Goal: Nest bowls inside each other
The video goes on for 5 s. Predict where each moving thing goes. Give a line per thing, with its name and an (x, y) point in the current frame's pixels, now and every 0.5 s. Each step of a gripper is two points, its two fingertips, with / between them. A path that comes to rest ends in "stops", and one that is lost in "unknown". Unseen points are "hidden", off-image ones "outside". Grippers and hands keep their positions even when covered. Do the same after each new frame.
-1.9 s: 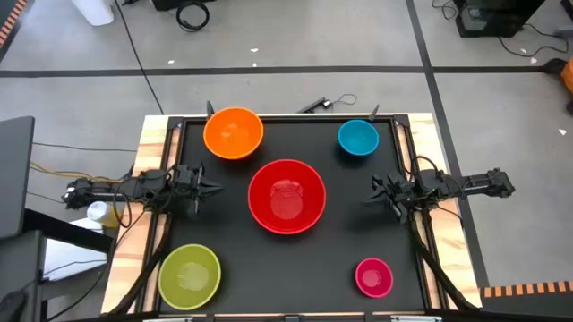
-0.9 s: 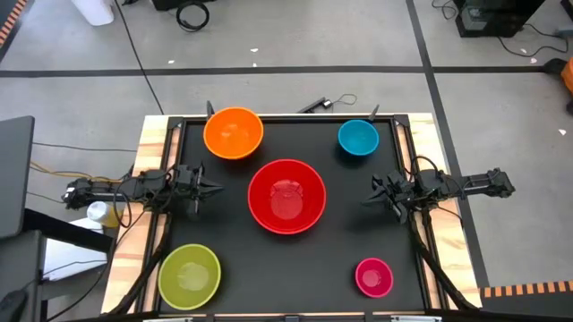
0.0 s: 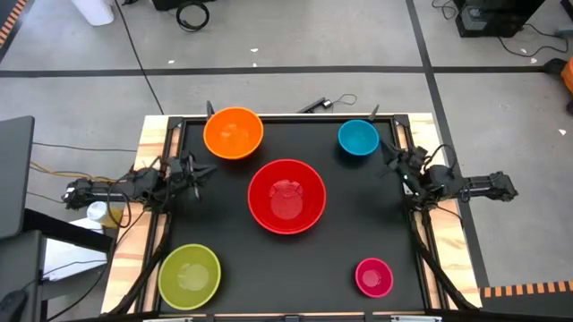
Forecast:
orange bowl: (233, 133) (233, 133) (233, 133) (233, 133) (233, 133) (232, 133) (230, 134) (228, 140) (228, 146) (241, 132) (286, 152)
left gripper: (217, 166)/(218, 168) (215, 155)/(216, 157) (213, 143)/(215, 145) (212, 138)/(214, 140) stops
right gripper: (380, 140)/(382, 138) (342, 131)/(344, 128) (304, 123)/(305, 118) (262, 123)/(264, 115) (256, 131)/(261, 124) (252, 134)/(258, 126) (248, 139)/(254, 132) (246, 142)/(251, 136) (248, 140)/(250, 135) (264, 126)/(266, 122) (305, 139)/(307, 134)

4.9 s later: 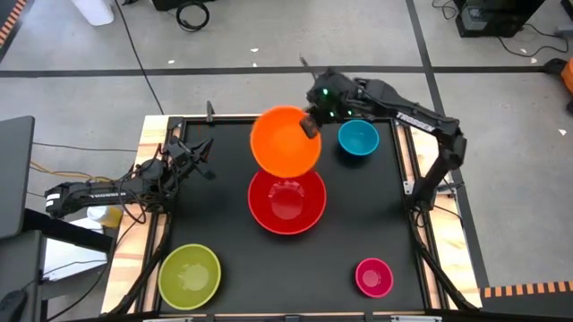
orange bowl: (286, 142) (287, 191) (293, 190) stops
left gripper: (212, 137)/(214, 139) (213, 138)/(215, 140) (215, 140)/(216, 142) (221, 147)/(223, 149) (233, 166)/(234, 171) (242, 207)/(241, 216) (237, 232)/(232, 243) (225, 241)/(217, 251) (214, 249)/(201, 260) (208, 253)/(194, 264) (206, 255)/(193, 266)
right gripper: (304, 131)/(307, 126) (305, 171)/(308, 167) (304, 177)/(307, 173) (301, 178)/(305, 170) (290, 180)/(294, 170) (284, 206)/(285, 195) (272, 233)/(271, 222) (251, 253)/(250, 241) (230, 272)/(229, 259) (220, 280)/(219, 267) (219, 280)/(218, 266)

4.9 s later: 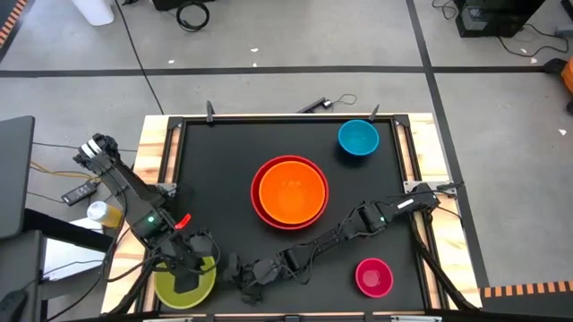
green bowl: (185, 276) (184, 276) (187, 278) (190, 272) (193, 263) (184, 267) (190, 256) (200, 257) (206, 260) stops
left gripper: (206, 254)/(193, 265) (204, 261)/(192, 270) (209, 267)/(198, 273) (208, 263)/(200, 267) (206, 255)/(201, 258) (193, 250)/(189, 251) (193, 241)/(189, 242) (207, 249)/(202, 249) (215, 253)/(211, 253) (215, 252)/(211, 252) (216, 248)/(213, 251)
right gripper: (219, 280)/(218, 267) (218, 279)/(218, 266) (218, 279)/(217, 266) (218, 278)/(217, 265) (218, 277)/(218, 264) (231, 272)/(231, 259) (228, 268)/(228, 255) (226, 268)/(228, 255) (224, 267)/(228, 255) (223, 264)/(227, 256) (225, 262)/(229, 257)

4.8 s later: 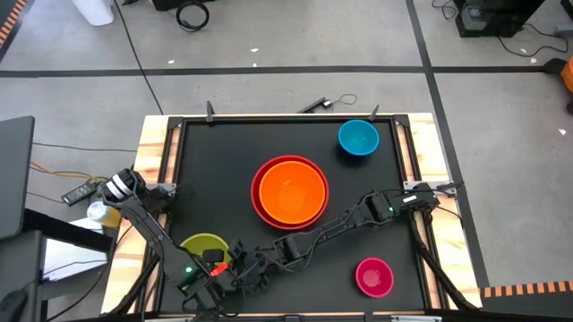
green bowl: (204, 260) (213, 259) (221, 259) (260, 203) (296, 185) (294, 190) stops
blue bowl: (358, 138) (358, 138) (358, 138) (358, 138) (358, 138) (358, 138) (358, 138) (358, 137) (358, 138) (347, 148) (323, 164)
left gripper: (215, 251)/(210, 251) (218, 242)/(218, 251) (220, 233)/(226, 251) (229, 237)/(229, 250) (231, 221)/(244, 232) (235, 213)/(247, 226) (238, 206)/(249, 220) (238, 203)/(249, 217) (240, 200)/(251, 215) stops
right gripper: (222, 261)/(226, 257) (231, 262)/(233, 258) (239, 263)/(241, 259) (272, 208)/(274, 204) (300, 186)/(302, 182) (319, 177)/(319, 167) (337, 166)/(338, 153) (343, 157)/(350, 147) (346, 158)/(351, 152) (340, 166)/(342, 162) (333, 186)/(332, 180)

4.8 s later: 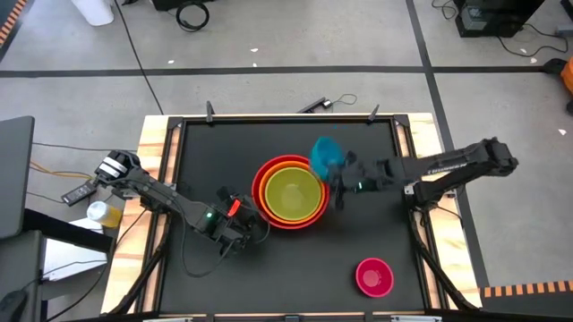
blue bowl: (328, 159) (316, 172) (304, 184) (295, 194) stops
pink bowl: (374, 277) (374, 277) (374, 277) (374, 277) (374, 277) (352, 272) (320, 238) (295, 197) stops
left gripper: (241, 199)/(252, 214) (243, 196)/(253, 212) (245, 193)/(254, 210) (248, 191)/(256, 208) (257, 187)/(262, 206) (259, 182)/(261, 201) (254, 172)/(255, 190) (248, 162)/(250, 180) (250, 159)/(252, 178) (242, 151)/(241, 168) (232, 150)/(233, 165)
right gripper: (329, 174)/(330, 169) (337, 204)/(336, 197) (345, 234)/(341, 224) (358, 263)/(351, 250) (370, 268)/(365, 260) (356, 261)/(354, 257) (328, 231)/(328, 227) (305, 192)/(305, 186) (305, 176)/(304, 161) (324, 171)/(324, 160) (340, 173)/(340, 163)

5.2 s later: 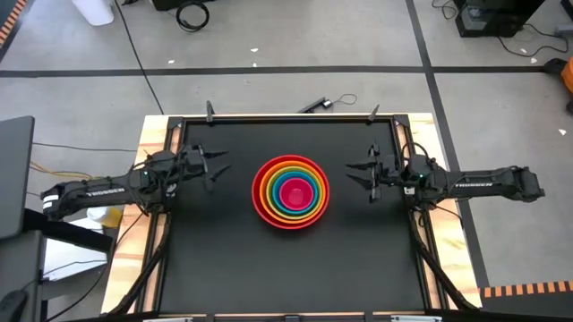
left gripper: (228, 151)/(231, 165) (216, 149)/(220, 162) (209, 150)/(213, 163) (215, 154)/(219, 166) (222, 159)/(225, 171) (220, 163)/(221, 175) (219, 163)/(220, 172) stops
right gripper: (346, 174)/(346, 165) (355, 173)/(355, 164) (361, 175)/(361, 167) (358, 179)/(358, 172) (360, 174)/(360, 166) (358, 177)/(358, 169) (359, 175)/(359, 167) (358, 176)/(358, 172) stops

